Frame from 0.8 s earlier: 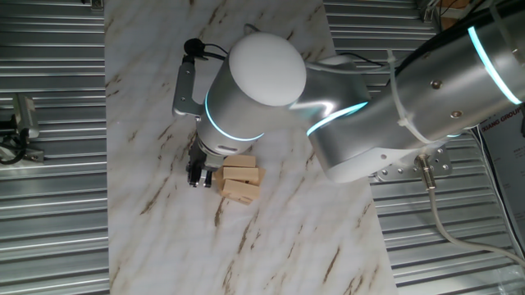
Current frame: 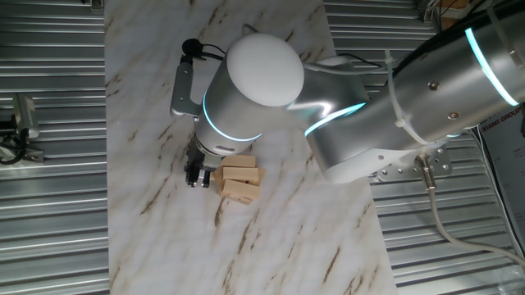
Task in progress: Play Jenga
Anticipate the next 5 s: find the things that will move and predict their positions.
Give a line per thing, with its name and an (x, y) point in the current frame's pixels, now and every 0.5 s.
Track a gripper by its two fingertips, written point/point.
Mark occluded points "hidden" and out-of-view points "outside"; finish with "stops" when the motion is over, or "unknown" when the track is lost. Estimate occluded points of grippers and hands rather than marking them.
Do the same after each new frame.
wooden Jenga block: (209, 175) (209, 175) (208, 175) (206, 175) (204, 175) (202, 175) (197, 175) (190, 175) stops
robot gripper: (200, 182)/(201, 170) (200, 182)/(200, 170) (199, 182)/(200, 170) (197, 182)/(197, 170) (195, 182)/(196, 170) (193, 182)/(194, 170) (188, 182)/(189, 171) (181, 183)/(183, 171) stops

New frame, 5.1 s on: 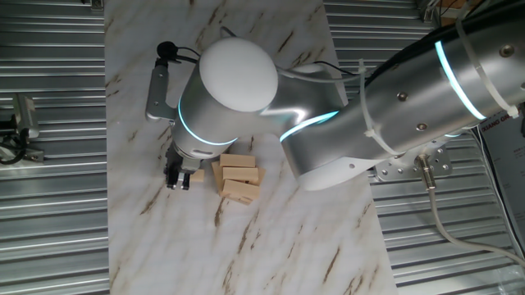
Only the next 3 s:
robot gripper: (180, 184)/(180, 171) (180, 184)/(180, 171) (180, 188)/(181, 168) (180, 186)/(182, 165) (180, 183)/(182, 163) (182, 183)/(183, 161) (189, 182)/(189, 161)

